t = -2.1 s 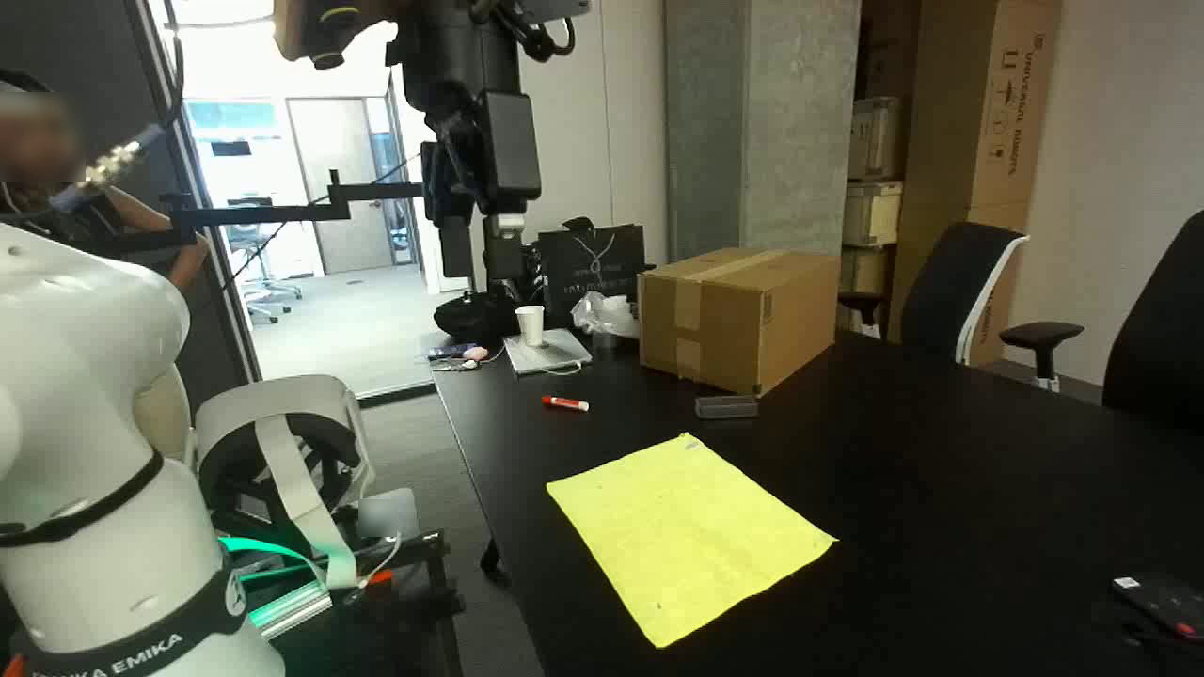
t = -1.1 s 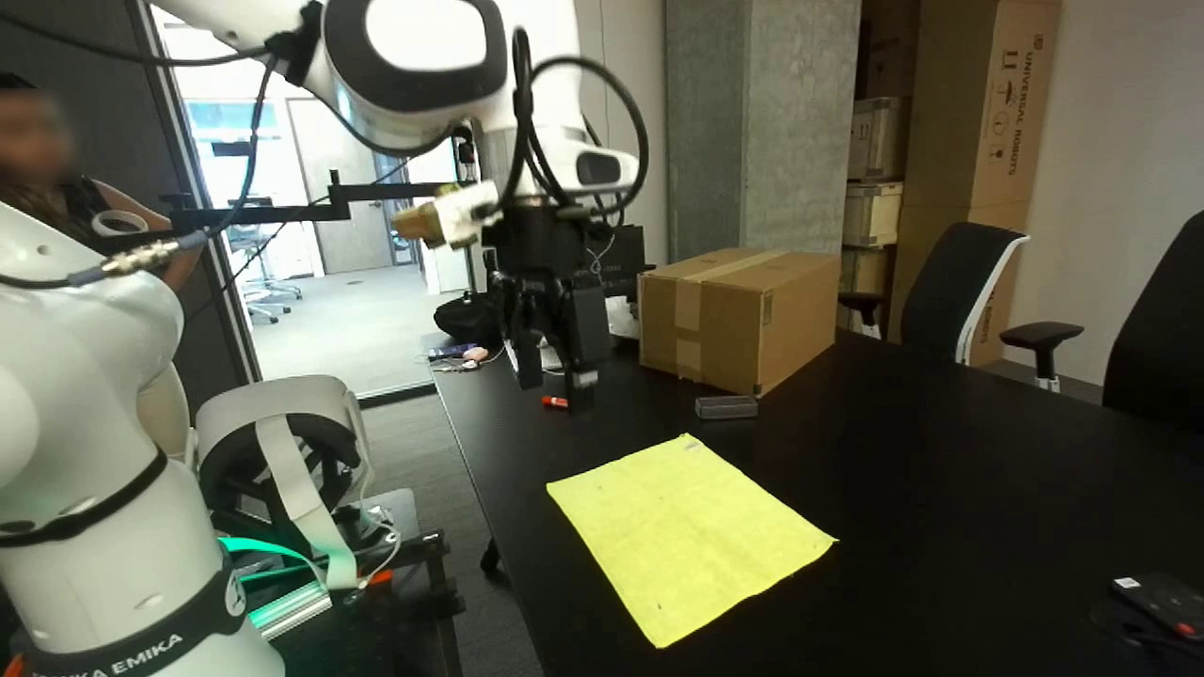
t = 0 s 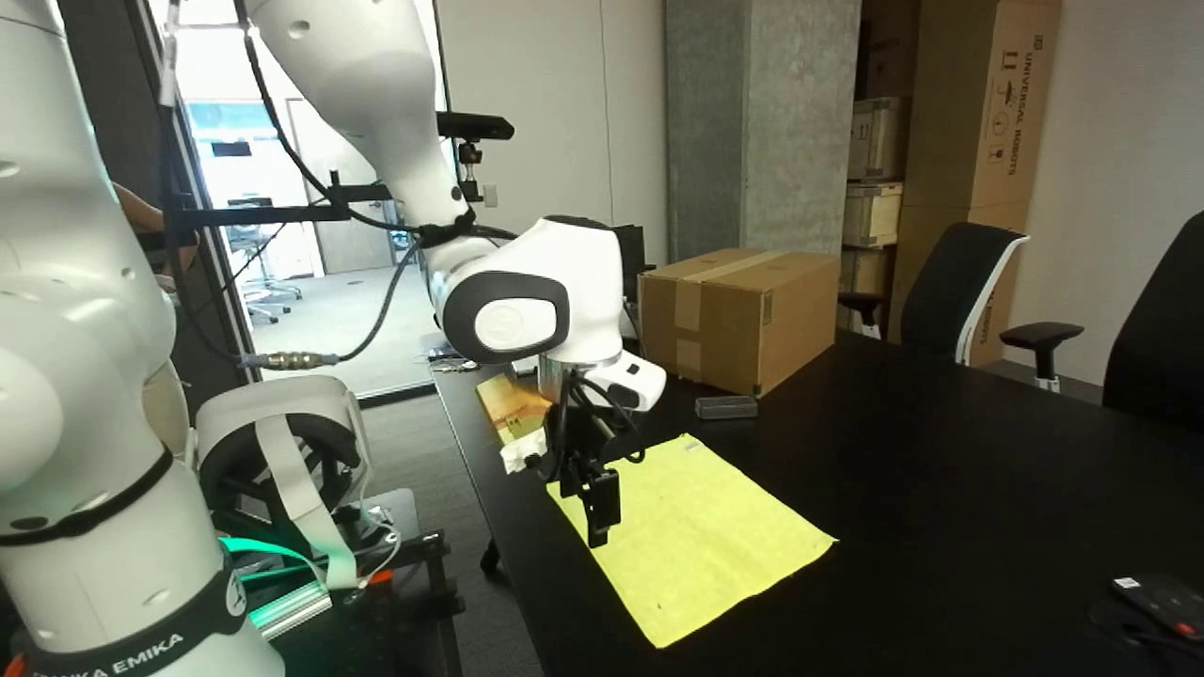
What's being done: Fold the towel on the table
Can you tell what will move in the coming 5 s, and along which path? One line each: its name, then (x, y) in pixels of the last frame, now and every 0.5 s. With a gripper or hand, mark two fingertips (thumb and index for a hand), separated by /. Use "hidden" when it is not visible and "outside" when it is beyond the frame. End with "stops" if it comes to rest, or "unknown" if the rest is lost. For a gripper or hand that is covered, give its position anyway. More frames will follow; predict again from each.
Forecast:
human hand: outside (171, 304)/(179, 317) (167, 317)/(177, 326) (165, 326)/(174, 335) (164, 335)/(171, 344) outside outside outside outside outside (213, 298)/(226, 307)
gripper: (598, 542)/(570, 497) (616, 585)/(593, 540) (629, 593)/(608, 551) (644, 610)/(614, 568) (670, 626)/(634, 582) (682, 645)/(645, 595) (681, 651)/(648, 605) (672, 640)/(655, 617) (662, 614)/(657, 608) (663, 603)/(660, 601) (684, 576)/(682, 575)

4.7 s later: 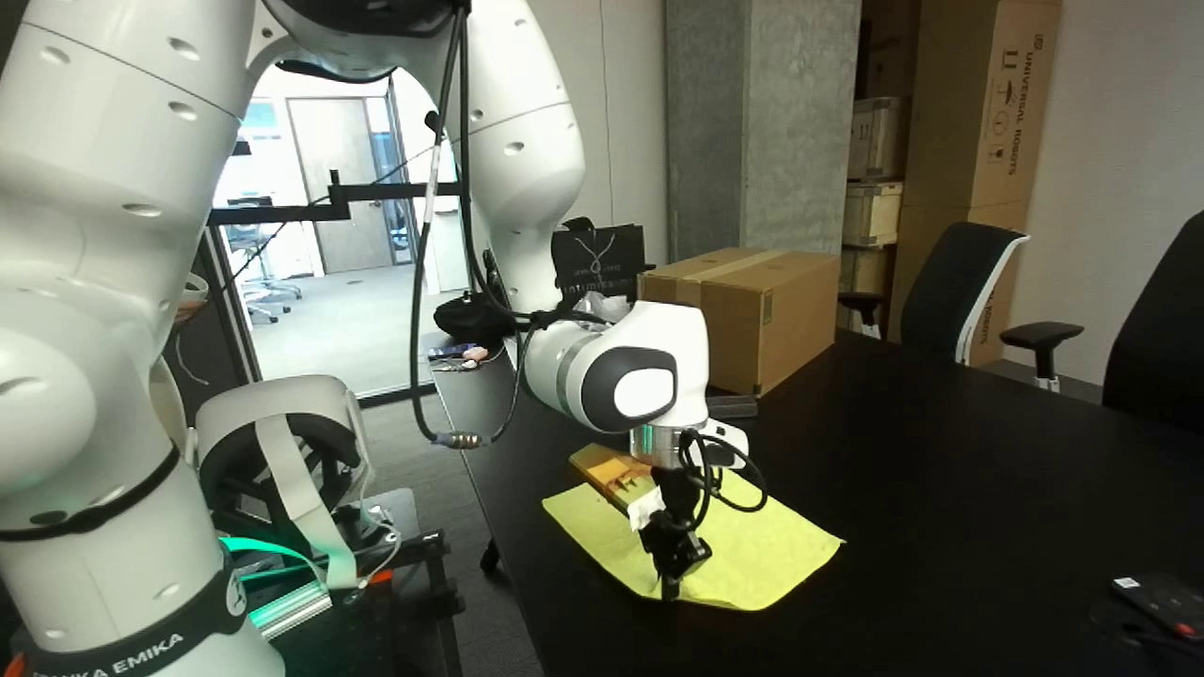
yellow towel: (692, 528) (699, 523) (709, 519) (719, 515) stops
human hand: (192, 297)/(203, 305) (231, 299)/(245, 308) (250, 305)/(266, 312) (268, 311)/(285, 316) (281, 314)/(298, 318) (258, 297)/(273, 301) (236, 280)/(248, 285) (218, 272)/(229, 278) (213, 276)/(227, 281) (214, 284)/(230, 286) (215, 291)/(231, 296)
gripper: (670, 597)/(668, 595) (696, 551)/(694, 549) (723, 518)/(721, 516) (762, 511)/(760, 510) (790, 494)/(788, 492) (810, 493)/(790, 481) (769, 485)/(734, 466) (675, 489)/(633, 476) (629, 488)/(580, 484) (623, 493)/(572, 494) (617, 507)/(565, 509)

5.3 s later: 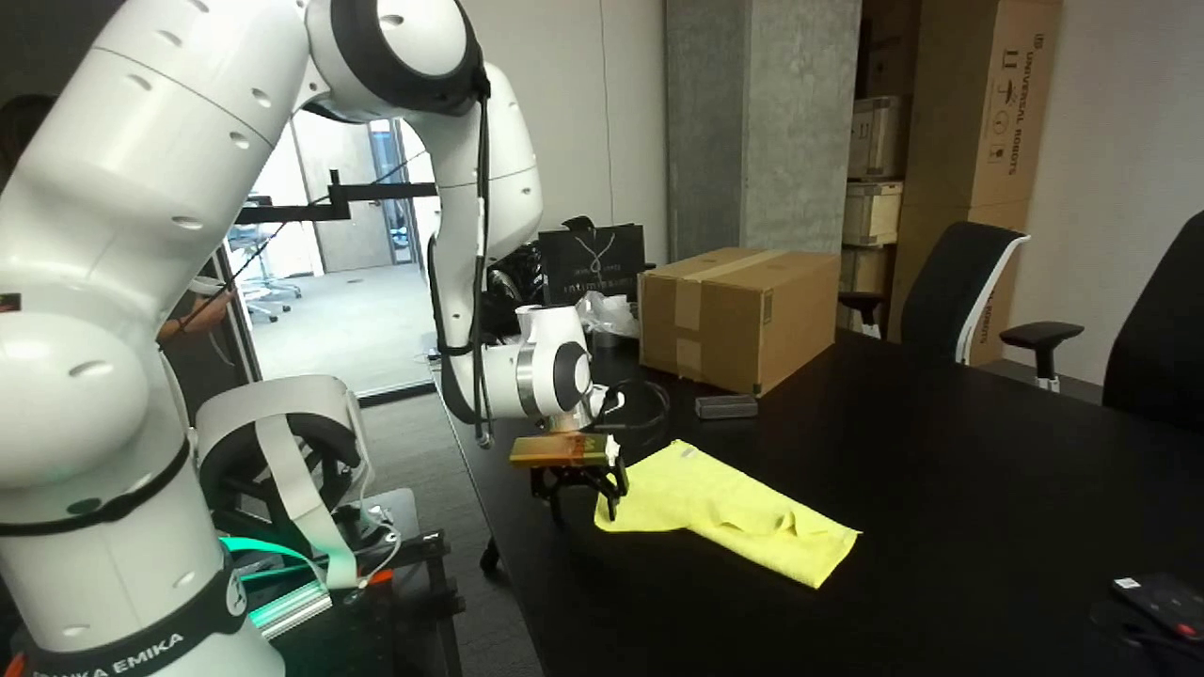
human hand: (216, 295)/(231, 301) (223, 300)/(240, 304) (237, 310)/(254, 312) (236, 310)/(253, 314) (233, 298)/(249, 304) (230, 281)/(247, 285) (237, 272)/(255, 275) (255, 270)/(274, 273) (280, 277)/(298, 280) (305, 284)/(322, 288) (312, 284)/(330, 287)
gripper: (611, 516)/(560, 517) (615, 517)/(563, 519) (629, 514)/(577, 517) (650, 520)/(598, 522) (648, 524)/(616, 526) (631, 522)/(626, 522) (630, 506)/(625, 506) (647, 478)/(643, 480) (667, 435)/(663, 438) (689, 411)/(686, 414) (706, 421)/(703, 424)

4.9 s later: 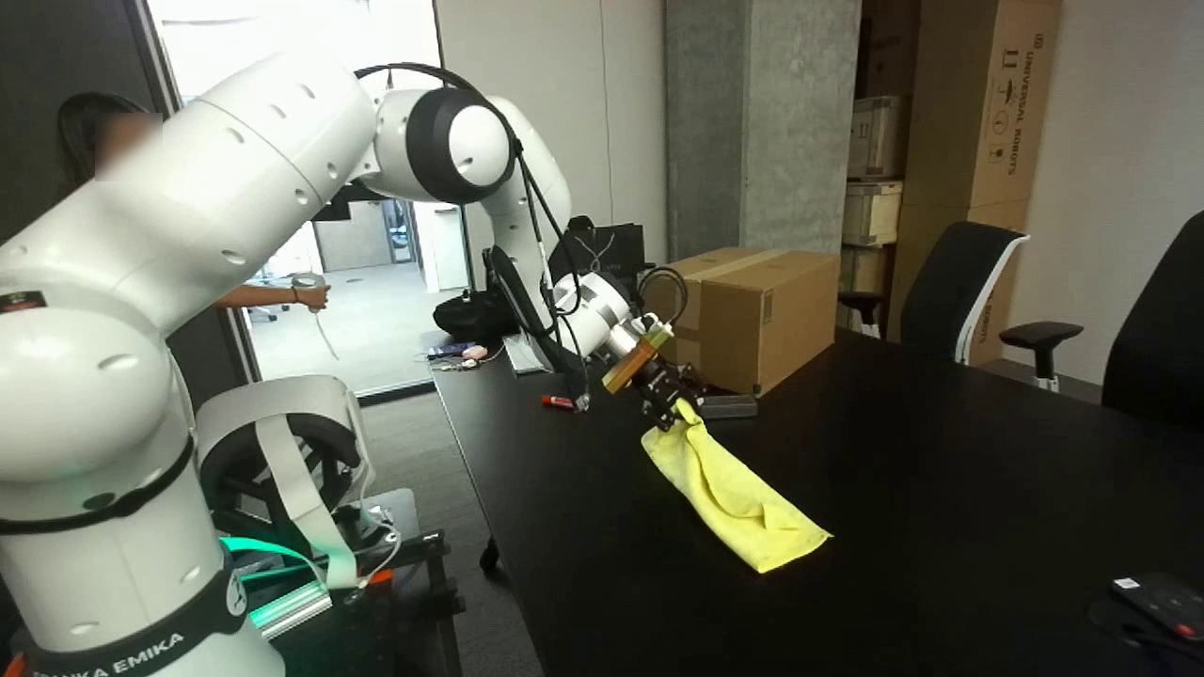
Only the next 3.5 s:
human hand: (312, 286)/(329, 290) (309, 275)/(332, 271) (292, 279)/(309, 279) (254, 297)/(273, 297) outside outside outside outside
gripper: (705, 420)/(702, 423) (707, 419)/(700, 426) (708, 407)/(679, 426) (773, 438)/(729, 459) (830, 485)/(773, 498) (764, 488)/(707, 483) (674, 452)/(625, 436) (595, 432)/(556, 409)

